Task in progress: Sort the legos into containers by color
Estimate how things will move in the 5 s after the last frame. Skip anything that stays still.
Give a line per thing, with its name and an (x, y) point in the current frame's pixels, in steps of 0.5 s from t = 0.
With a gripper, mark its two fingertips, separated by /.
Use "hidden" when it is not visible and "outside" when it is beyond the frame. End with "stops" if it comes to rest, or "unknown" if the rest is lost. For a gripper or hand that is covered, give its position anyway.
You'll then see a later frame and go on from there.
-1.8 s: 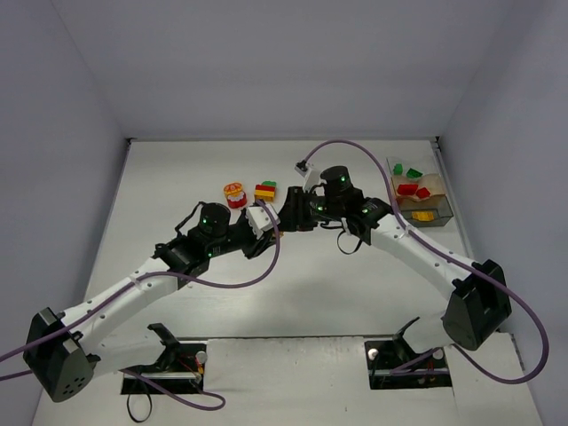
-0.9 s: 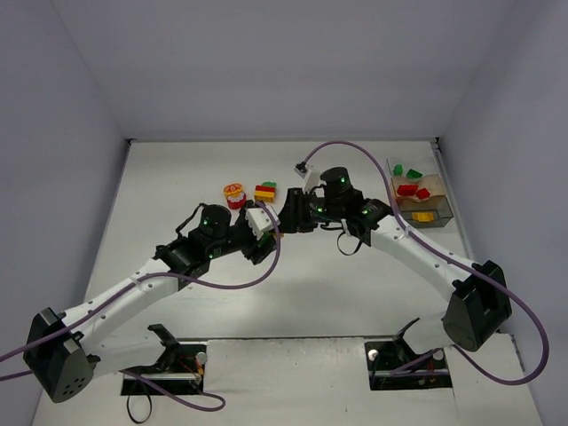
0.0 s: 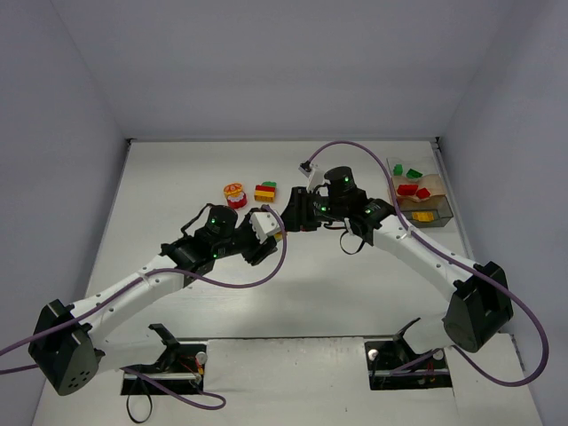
small yellow brick: (280, 235) (281, 235) (285, 233) (327, 213) (398, 210) (409, 215) hidden hidden (409, 216) (409, 216) hidden
small green brick: hidden hidden hidden (278, 238) (273, 236) (273, 235) (275, 235) (275, 234) (275, 234) (278, 233) (295, 224)
robot's left gripper: (271, 235)/(278, 247) (275, 236)/(279, 244) (278, 234)/(281, 241) (275, 237)/(279, 243) (269, 234)/(273, 240) (269, 233)/(273, 239) (272, 232)/(276, 238) (274, 233)/(277, 239) (274, 233)/(277, 240) (275, 231)/(279, 238) (290, 223)/(294, 230)
robot's right gripper: (273, 229)/(278, 228) (274, 229)/(278, 228) (280, 226)/(284, 226) (329, 204)/(335, 205) (410, 198)/(416, 202) (402, 200)/(419, 210) (354, 178)/(369, 182) (282, 223)/(295, 223) (265, 234)/(275, 233) (270, 232)/(275, 232) (289, 223)/(293, 223)

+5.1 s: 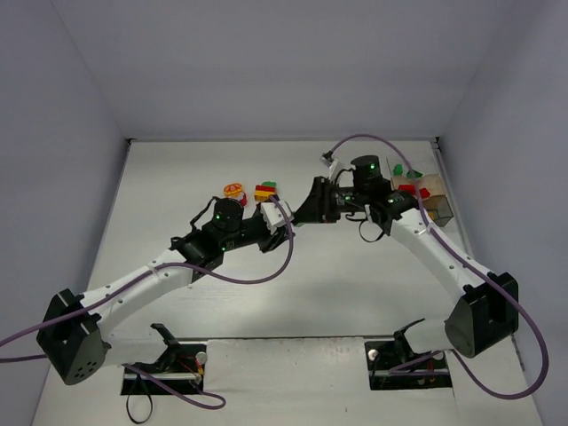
small green brick: (298, 223) (331, 190) hidden (404, 170) (402, 169) (402, 169) (402, 169) (402, 169) (402, 169) (402, 169) hidden
robot's left gripper: (290, 225)/(293, 232) (276, 241)/(279, 247) (273, 239)/(276, 245) (273, 238)/(277, 244) (275, 237)/(278, 243) (274, 231)/(278, 237) (274, 231)/(278, 237) (275, 234)/(278, 240) (272, 234)/(276, 241) (261, 217)/(278, 241) (249, 227)/(270, 243)
robot's right gripper: (293, 219)/(297, 219) (329, 189)/(334, 189) (396, 156)/(403, 159) (397, 161)/(405, 164) (384, 159)/(400, 165) (299, 197)/(312, 197) (267, 229)/(278, 227) (259, 234)/(270, 233) (260, 236)/(264, 235) (301, 198)/(307, 199) (398, 156)/(405, 159)

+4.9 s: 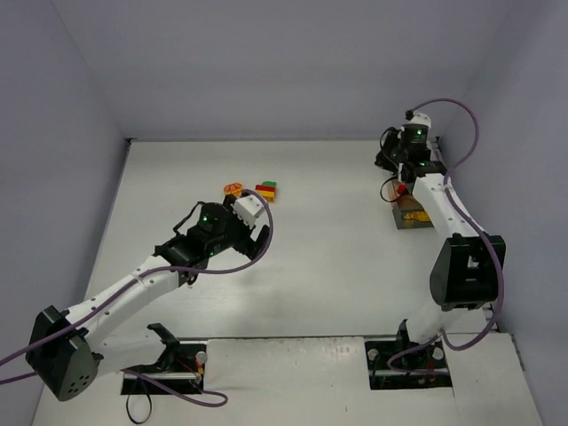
red oval brick with white flower print: hidden hidden hidden (236, 200) (236, 200) (236, 200) (235, 201) (253, 194) (261, 193) (261, 198) (280, 203)
yellow oval brick with orange print: (233, 190) (233, 190) hidden (233, 190) (233, 190) (233, 190) (233, 192) (250, 186) (260, 184) (260, 187) (255, 186)
robot's left gripper: (250, 222)/(270, 240) (241, 224)/(264, 236) (238, 211)/(261, 219) (224, 190)/(247, 192) (219, 191)/(243, 184) (224, 196)/(244, 188) (229, 197)/(242, 192) (245, 188)/(258, 178) (258, 186)/(269, 175) (256, 190)/(266, 178) (257, 192)/(268, 180)
robot's right gripper: (379, 157)/(385, 159) (418, 154)/(425, 157) (411, 159)/(424, 164) (398, 144)/(412, 149) (372, 188)/(386, 193) (370, 199)/(384, 204) (363, 204)/(378, 209) (307, 207)/(322, 206) (263, 198)/(278, 194) (262, 196)/(271, 193) (266, 200)/(273, 199)

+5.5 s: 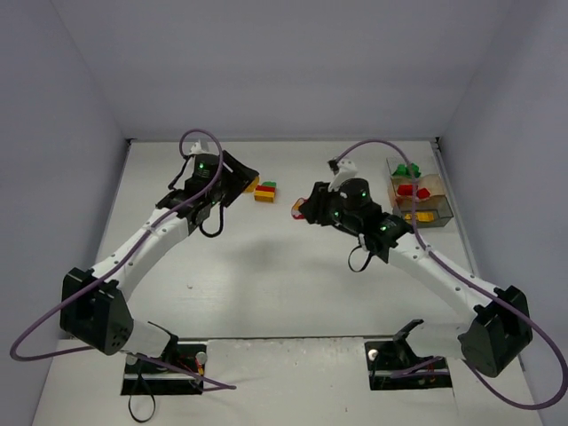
red oval brick with white flower print: (300, 209) (388, 192) (414, 191) (412, 192) (410, 195) hidden hidden hidden (409, 195) hidden (409, 195)
yellow oval brick with orange print: (250, 184) (226, 192) (221, 201) (224, 203) (238, 208) (258, 223) (269, 228) (274, 227) (310, 217) (394, 191) (412, 206)
robot's left gripper: (245, 188)/(255, 176) (222, 200)/(238, 197) (212, 207)/(229, 209) (215, 206)/(232, 209) (228, 206)/(243, 211) (258, 213)/(268, 229) (269, 216)/(276, 234) (274, 216)/(281, 235) (276, 211)/(285, 233) (239, 205)/(264, 220) (224, 205)/(251, 215)
robot's right gripper: (301, 208)/(309, 207) (398, 176)/(405, 180) (415, 183)/(421, 187) (413, 185)/(422, 193) (412, 169)/(422, 177) (314, 177)/(324, 178) (269, 220)/(280, 217) (266, 228)/(277, 225) (276, 223)/(281, 222) (396, 188)/(402, 192) (412, 202)/(418, 207)

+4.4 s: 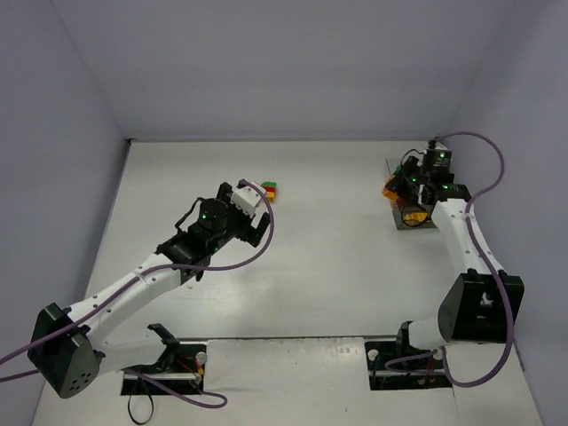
yellow oval brick with orange print: (392, 189) (410, 204) (415, 209) (415, 209) hidden hidden hidden hidden (415, 209) hidden (415, 209)
green brick: (269, 185) (269, 185) (269, 185) hidden hidden hidden hidden (276, 208) (274, 209) (301, 193) (375, 169)
long red brick: (265, 189) (265, 189) (265, 189) (265, 189) hidden hidden hidden (266, 209) (265, 211) (264, 222) (262, 229)
long yellow brick: (264, 196) (264, 196) (264, 196) (264, 196) (263, 198) (260, 203) (258, 206) (257, 210) (257, 213) (255, 222) (253, 229)
robot's left gripper: (244, 204)/(268, 221) (225, 205)/(253, 215) (223, 205)/(251, 212) (247, 187)/(274, 189) (255, 192)/(279, 192) (259, 193)/(274, 194) (259, 188)/(273, 196) (265, 200)/(275, 216) (265, 200)/(274, 217) (265, 211)/(274, 226) (260, 220)/(269, 235)
robot's right gripper: (386, 187)/(392, 191) (413, 203)/(418, 208) (407, 195)/(421, 208) (405, 171)/(421, 182) (388, 193)/(403, 203) (383, 196)/(399, 204) (334, 192)/(348, 196) (280, 202)/(292, 202) (271, 212)/(275, 211) (286, 207)/(290, 207) (374, 167)/(380, 170)

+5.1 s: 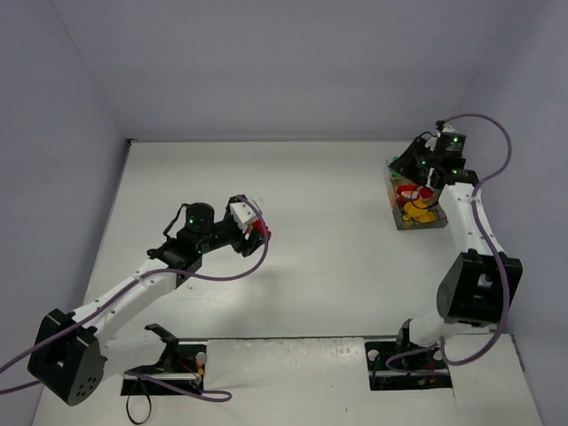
green brick: (394, 164) (412, 166) (400, 170) stops
long red brick: (262, 230) (258, 231) (260, 231) (262, 228) (264, 224) (265, 221) stops
robot's right gripper: (390, 166)/(396, 169) (409, 161)/(414, 165) (396, 164)/(403, 167) (390, 161)/(401, 167) (296, 176)/(308, 176) (260, 224)/(271, 221) (259, 225)/(268, 223) stops

